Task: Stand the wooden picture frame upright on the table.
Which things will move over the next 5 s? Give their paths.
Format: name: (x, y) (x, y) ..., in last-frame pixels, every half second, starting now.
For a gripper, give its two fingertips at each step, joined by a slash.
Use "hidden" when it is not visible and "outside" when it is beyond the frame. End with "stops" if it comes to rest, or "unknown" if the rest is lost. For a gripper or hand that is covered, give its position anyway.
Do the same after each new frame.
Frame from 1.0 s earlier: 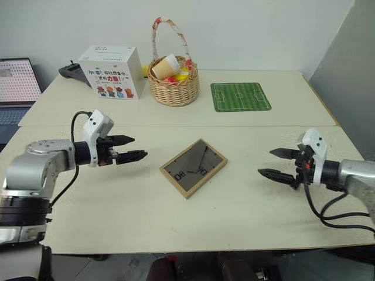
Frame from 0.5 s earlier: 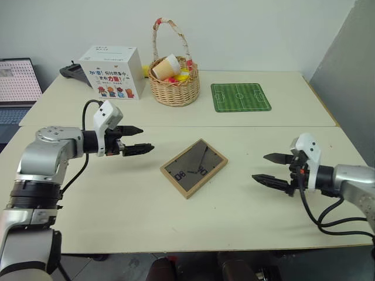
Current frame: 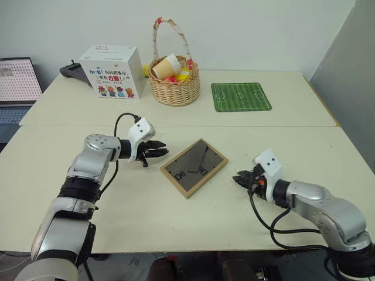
wooden picture frame: (194, 167) (192, 169) (192, 177) (192, 181) (192, 181) (187, 187) (182, 187) (184, 184) (178, 152) (182, 147) (183, 149)
left gripper: (166, 145)/(169, 152) (169, 164)/(171, 166) (162, 178)/(164, 180) (163, 190)/(165, 192) (180, 195)/(184, 193) (192, 196)/(197, 193) (186, 197)/(190, 194) (184, 197)/(188, 195) (177, 168)/(180, 166) (178, 163)/(181, 161) (179, 164)/(182, 162)
right gripper: (237, 173)/(232, 177) (217, 167)/(216, 169) (218, 169)/(217, 170) (221, 169)/(220, 171) (214, 170)/(213, 172) (206, 174)/(205, 176) (221, 165)/(220, 167) (223, 158)/(222, 160) (210, 134)/(207, 141) (188, 125)/(180, 141) (203, 132)/(197, 153)

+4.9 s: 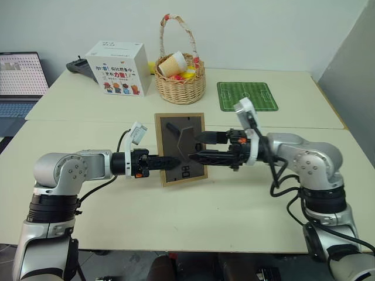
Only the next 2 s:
wooden picture frame: (182, 148) (187, 152) (192, 153) (197, 155) (204, 153)
left gripper: (178, 163)/(181, 162) (183, 166)/(186, 164) (184, 166)/(188, 164) (186, 167)/(190, 164) (179, 163)/(180, 157)
right gripper: (194, 137)/(188, 156) (241, 110)/(230, 138) (229, 120)/(223, 141) (218, 129)/(216, 143) (212, 134)/(214, 143)

